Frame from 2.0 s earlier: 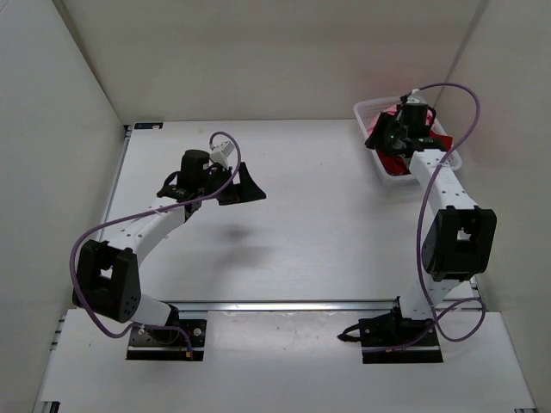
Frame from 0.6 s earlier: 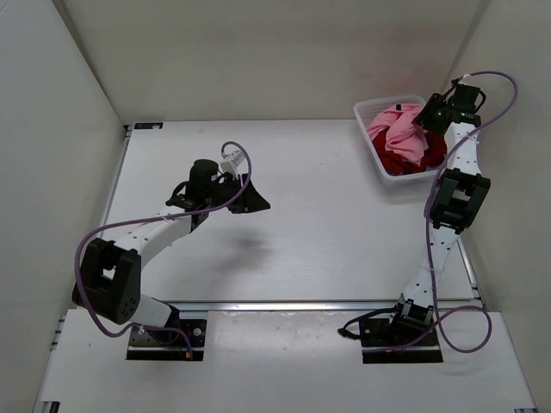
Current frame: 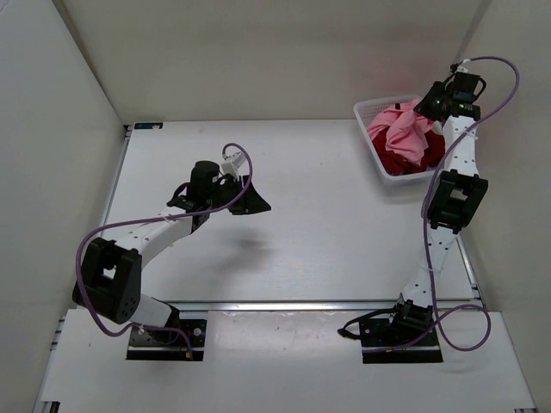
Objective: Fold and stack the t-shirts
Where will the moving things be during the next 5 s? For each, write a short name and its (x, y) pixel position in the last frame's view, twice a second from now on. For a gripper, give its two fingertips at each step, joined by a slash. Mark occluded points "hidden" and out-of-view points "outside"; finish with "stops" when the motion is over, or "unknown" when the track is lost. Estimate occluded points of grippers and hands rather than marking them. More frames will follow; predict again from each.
pink t-shirt: (401, 129) (403, 121) (370, 114) (288, 198) (254, 255) (253, 257) (254, 254) (258, 239) (262, 213) (270, 185) (270, 185)
robot's left gripper: (264, 207)/(271, 207) (260, 200)/(267, 201) (249, 204)/(256, 202) (236, 215)/(244, 211) (242, 202)/(250, 196) (239, 203)/(253, 195) (221, 238)/(227, 234) (236, 215)/(236, 215) (247, 179)/(247, 179) (230, 181)/(253, 174) (188, 224)/(194, 216)
robot's right gripper: (414, 106)/(415, 107) (411, 70)/(411, 70) (332, 57)/(332, 57) (357, 36)/(357, 36) (352, 212)/(352, 212) (353, 196)/(361, 199) (320, 231)/(326, 231) (326, 234)/(333, 235) (327, 230)/(334, 231) (327, 225)/(335, 226) (323, 233)/(330, 234)

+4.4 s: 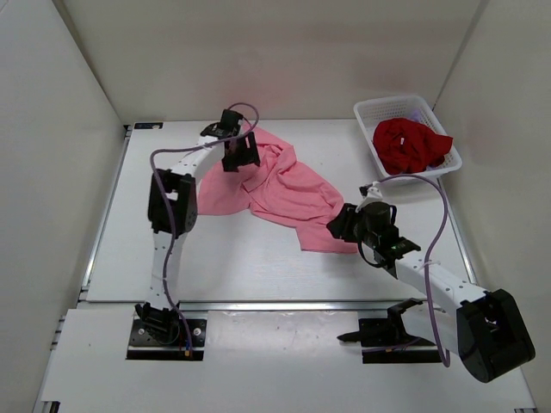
pink t-shirt: (270, 185) (270, 185) (270, 185) (270, 185) (272, 185) (273, 185) (274, 185) (277, 184) (275, 166) (258, 164) (272, 177)
robot's left gripper: (237, 170)/(258, 164) (192, 214)/(198, 208) (194, 215)/(199, 207) (199, 211)/(201, 208) (204, 208)/(204, 208) (213, 202)/(213, 202) (214, 203)/(214, 203) (218, 204)/(218, 204) (169, 104)/(169, 104) (138, 71)/(138, 71) (174, 101)/(174, 101)
robot's right gripper: (328, 225)/(336, 226) (323, 233)/(330, 233) (323, 235)/(329, 235) (324, 235)/(331, 235) (358, 239)/(368, 244) (354, 248)/(362, 251) (352, 250)/(356, 251) (353, 249)/(353, 249) (388, 141)/(388, 141) (384, 52)/(384, 52) (362, 67)/(362, 67)

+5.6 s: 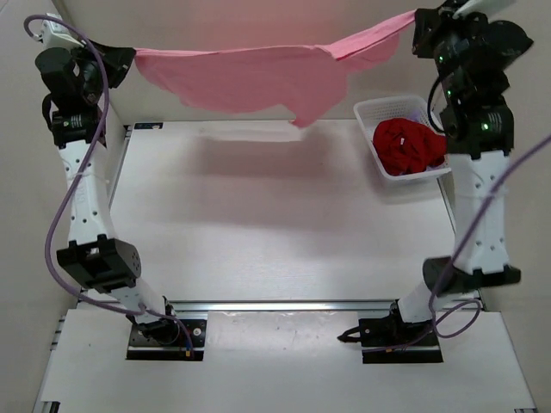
pink t-shirt: (267, 76) (260, 161) (255, 206) (256, 201) (275, 141) (259, 165) (255, 144) (260, 114) (257, 157) (258, 195) (255, 191)
robot's left gripper: (130, 50)/(130, 50) (161, 173)/(161, 173) (169, 230)/(169, 230) (171, 230)/(171, 230) (149, 94)/(149, 94) (126, 75)/(126, 75) (153, 106)/(153, 106) (123, 59)/(123, 59) (154, 175)/(154, 175) (169, 240)/(169, 240) (172, 238)/(172, 238)
robot's right gripper: (419, 9)/(419, 9) (369, 194)/(369, 194) (358, 246)/(358, 246) (349, 224)/(349, 224) (370, 101)/(370, 101) (367, 45)/(367, 45) (348, 64)/(348, 64) (393, 19)/(393, 19) (369, 181)/(369, 181) (361, 247)/(361, 247) (356, 212)/(356, 212)

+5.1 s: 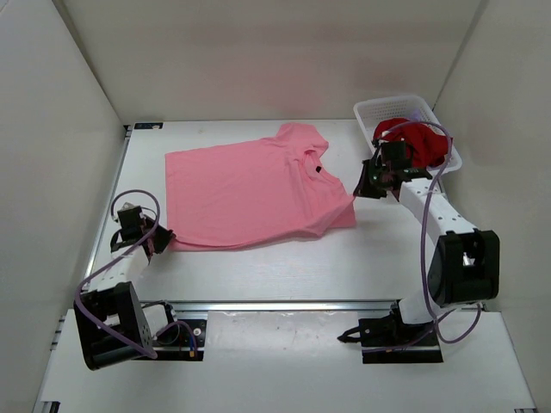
pink t-shirt: (255, 190) (253, 186) (253, 184) (253, 183) (253, 182) (253, 181) (253, 181) (253, 181) (257, 184) (267, 197) (269, 206)
robot's left gripper: (172, 235)/(172, 235) (172, 230)/(172, 230) (168, 221)/(168, 221) (167, 218)/(167, 218) (160, 201)/(163, 196) (167, 218)/(169, 212) (174, 238)/(177, 231) (176, 235)/(178, 230) (177, 229)/(177, 229) (176, 239)/(176, 239) (170, 260)/(179, 248)
robot's right gripper: (354, 193)/(354, 193) (340, 172)/(340, 172) (342, 170)/(342, 170) (341, 163)/(341, 163) (339, 165)/(340, 165) (346, 179)/(348, 179) (347, 202)/(352, 204) (348, 202)/(348, 202) (354, 219)/(354, 219) (366, 245)/(366, 245) (371, 251)/(374, 253)

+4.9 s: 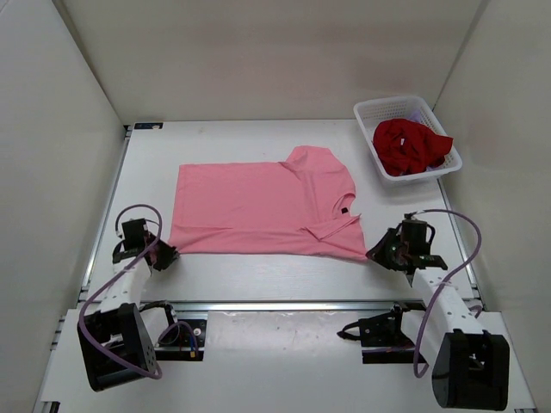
robot's left gripper: (174, 257)/(177, 253) (196, 231)/(200, 229) (220, 234)/(223, 232) (221, 239)/(224, 237) (223, 238)/(227, 236) (224, 240)/(228, 239) (225, 239)/(229, 237) (225, 239)/(229, 237) (228, 239)/(232, 237) (225, 242)/(228, 240) (222, 248)/(225, 246)
robot's right gripper: (368, 254)/(369, 254) (345, 229)/(345, 229) (327, 236)/(329, 236) (321, 227)/(323, 227) (321, 224)/(326, 225) (318, 225)/(324, 226) (318, 220)/(318, 220) (306, 208)/(313, 207) (326, 208)/(328, 208) (322, 248)/(322, 248) (329, 254)/(329, 254)

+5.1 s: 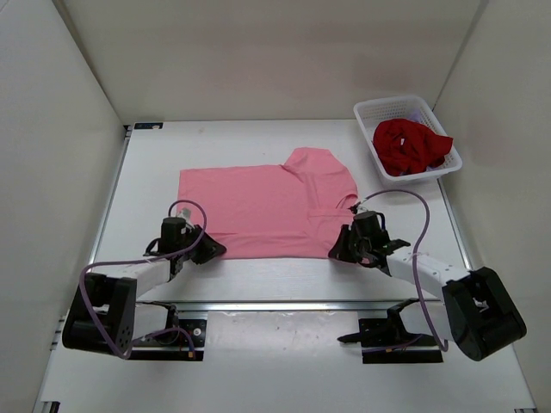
robot's left gripper: (222, 251)/(225, 249) (223, 218)/(228, 214) (218, 201)/(222, 197) (220, 202)/(224, 199) stops
robot's right gripper: (330, 256)/(330, 256) (327, 223)/(329, 224) (319, 151)/(325, 152) (312, 151)/(319, 151) (314, 154)/(316, 154) (313, 145)/(322, 145) (315, 156)/(328, 156) (320, 156)/(320, 156) (320, 148)/(335, 147) (316, 157)/(320, 157) (316, 159)/(316, 159)

